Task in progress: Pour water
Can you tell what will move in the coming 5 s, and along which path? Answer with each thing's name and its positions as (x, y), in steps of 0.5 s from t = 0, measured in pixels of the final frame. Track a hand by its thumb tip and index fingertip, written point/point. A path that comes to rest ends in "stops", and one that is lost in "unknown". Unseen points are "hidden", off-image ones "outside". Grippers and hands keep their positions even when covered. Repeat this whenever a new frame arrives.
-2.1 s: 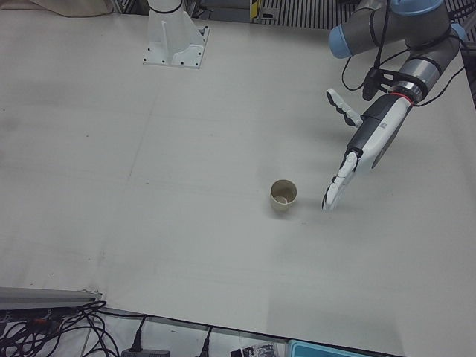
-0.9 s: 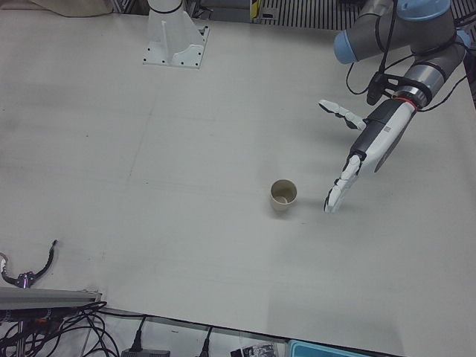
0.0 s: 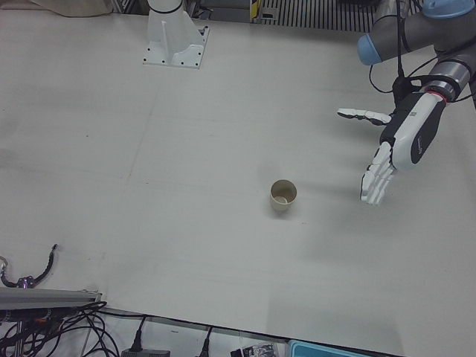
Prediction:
white five-fingered robot hand: (338, 112)/(363, 199) (352, 116)/(376, 194) (344, 128)/(364, 199) (325, 146)/(343, 215) (309, 165)/(328, 234) (297, 167)/(312, 235) (284, 170)/(296, 236) (277, 171)/(286, 237) stops

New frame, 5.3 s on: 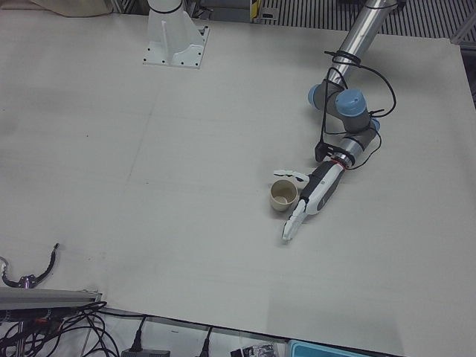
beige cup: (283, 196) (283, 196) (283, 196) (284, 195) (285, 194) (286, 193) (284, 192) (283, 191) (281, 186) (280, 182) (283, 180)
white five-fingered robot hand: (274, 173)/(284, 238) (274, 172)/(280, 227) (275, 171)/(275, 215) (275, 173)/(273, 209) (275, 176)/(272, 208) (275, 180)/(272, 208) (274, 179)/(270, 205) (272, 178)/(268, 201) (270, 173)/(265, 196) (269, 168)/(265, 192) (272, 166)/(268, 191)

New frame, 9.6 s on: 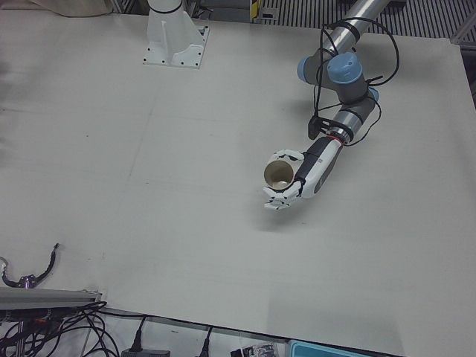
beige cup: (280, 177) (280, 178) (280, 179) (281, 179) (281, 180) (269, 177) (240, 169) (209, 161) (164, 140) (119, 119) (76, 100)
white five-fingered robot hand: (268, 163)/(263, 188) (268, 163)/(263, 190) (269, 164)/(264, 192) (271, 164)/(266, 193) (271, 164)/(265, 194) (260, 161)/(253, 189) (232, 152)/(222, 179) (203, 142)/(190, 169) (160, 121)/(143, 147) (118, 100)/(96, 125) (77, 80)/(51, 103)

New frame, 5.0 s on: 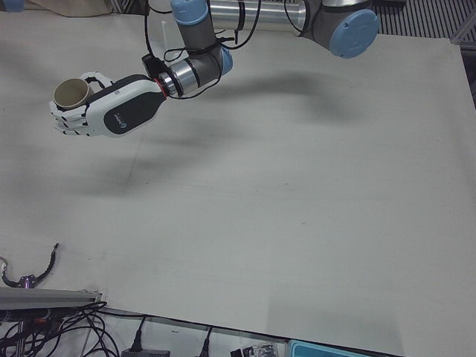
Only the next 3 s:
beige cup: (76, 100) (70, 98) (65, 96) (95, 117) (154, 147) (244, 173) (334, 198)
white five-fingered robot hand: (77, 80)/(51, 103) (73, 78)/(46, 101) (68, 76)/(40, 100) (95, 97)/(70, 124) (150, 127)/(131, 158) (237, 155)/(226, 185) (324, 183)/(321, 212)

